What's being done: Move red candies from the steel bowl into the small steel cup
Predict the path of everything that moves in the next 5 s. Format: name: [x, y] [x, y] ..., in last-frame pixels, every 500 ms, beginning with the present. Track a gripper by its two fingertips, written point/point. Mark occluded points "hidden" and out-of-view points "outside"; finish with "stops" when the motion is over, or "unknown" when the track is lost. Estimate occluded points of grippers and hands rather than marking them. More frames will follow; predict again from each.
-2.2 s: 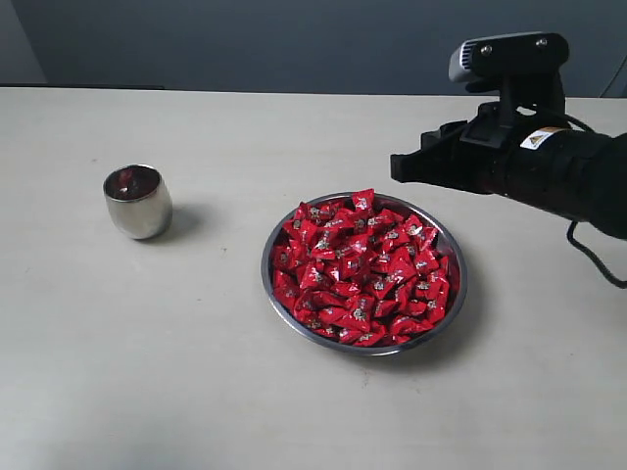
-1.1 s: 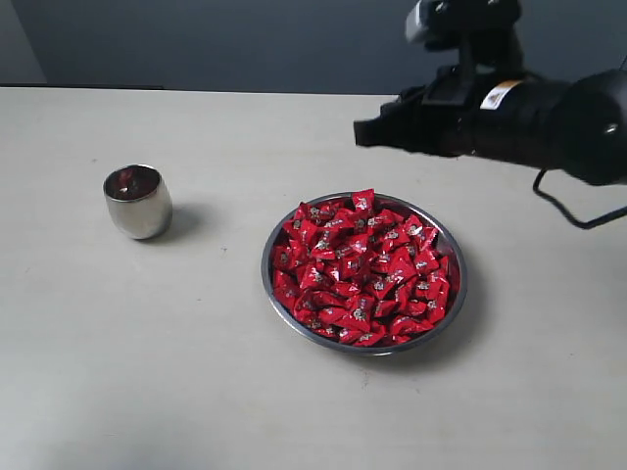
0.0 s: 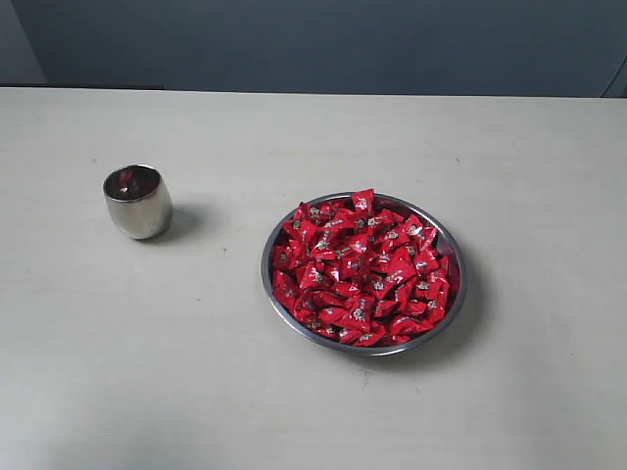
robot's right gripper: outside outside [595, 225]/[614, 231] [510, 239]/[527, 240] [427, 244]/[441, 241] [384, 255]/[396, 252] [350, 267]/[376, 260] [350, 279]/[376, 274] [341, 270]/[368, 267] [344, 283]/[367, 282] [348, 284]/[359, 284]

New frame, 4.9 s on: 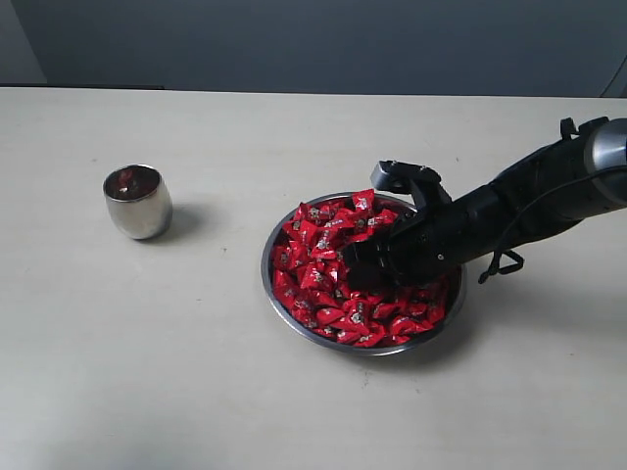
red wrapped candy: [353, 269] [360, 255] hidden hidden hidden [471, 159] [430, 145] [336, 126] [235, 127] [174, 146] [141, 154]
robot's right gripper: [349, 284]/[360, 283] [352, 269]/[363, 267] [355, 228]/[367, 227] [375, 203]/[387, 199] [424, 186]/[438, 181] [476, 162]/[493, 157] [433, 142]/[448, 137] [323, 120]/[334, 116] [231, 121]/[240, 117] [162, 146]/[172, 142] [127, 156]/[138, 152]

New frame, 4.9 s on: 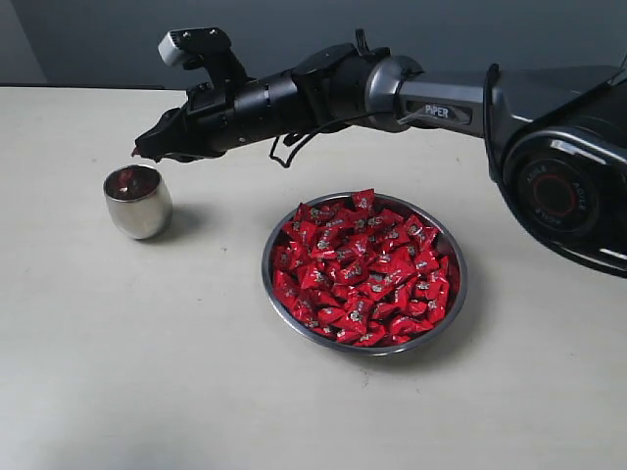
red wrapped candy: [146, 150] [122, 172] [127, 167] [131, 182] [133, 184] stops
robot's right gripper: [133, 150]/[144, 146] [104, 174]/[115, 170] [116, 161]/[127, 157] [119, 164]/[132, 159] [115, 160]/[134, 152] [140, 43]/[140, 43] [261, 19]/[261, 19] [425, 40]/[425, 40] [523, 145]/[523, 145] [505, 235]/[505, 235] [467, 215]/[467, 215]

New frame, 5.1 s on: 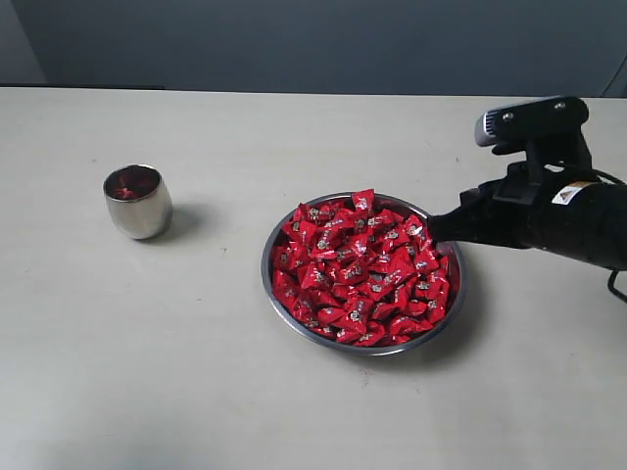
robot's right gripper: [465, 201]/[466, 201] [538, 77]/[538, 77] outside outside [565, 171]/[565, 171] [452, 229]/[452, 229] [383, 252]/[383, 252] [354, 298]/[372, 295] [342, 301]/[366, 302] [344, 320]/[368, 322] [340, 308]/[371, 311]

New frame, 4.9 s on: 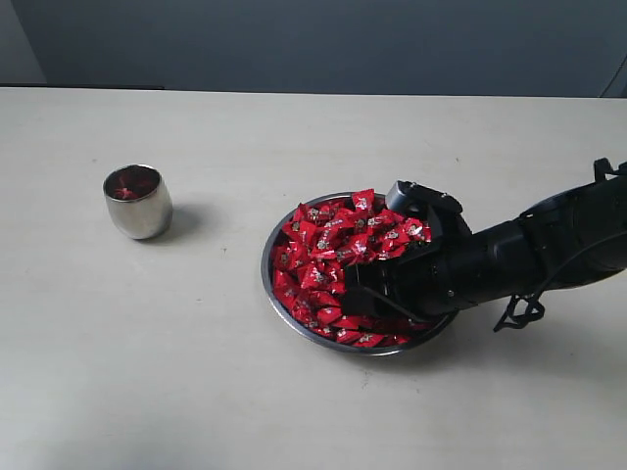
robot's right gripper: [339, 308]/[369, 312] [339, 315]/[370, 320] [339, 311]/[371, 316] [344, 283]/[377, 287] [342, 299]/[375, 303] [336, 296]/[368, 301] [334, 309]/[366, 315] [332, 311]/[364, 316] [332, 311]/[364, 316] [335, 314]/[364, 319] [349, 322]/[365, 325]

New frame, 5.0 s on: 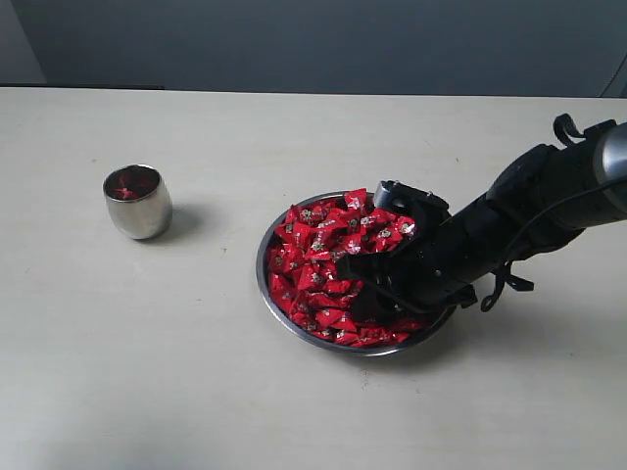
red wrapped candy: hidden hidden hidden [430, 182] [381, 187] [285, 174] [192, 157] [149, 155] [128, 158] [129, 168] [135, 180]
robot's right gripper: [349, 322]/[365, 325] [355, 284]/[371, 285] [389, 180]/[406, 181] [423, 197]/[443, 193] [379, 213]/[397, 206] [281, 186]/[297, 178] [187, 170]/[202, 162] [136, 172]/[150, 164] [116, 170]/[130, 162] stops

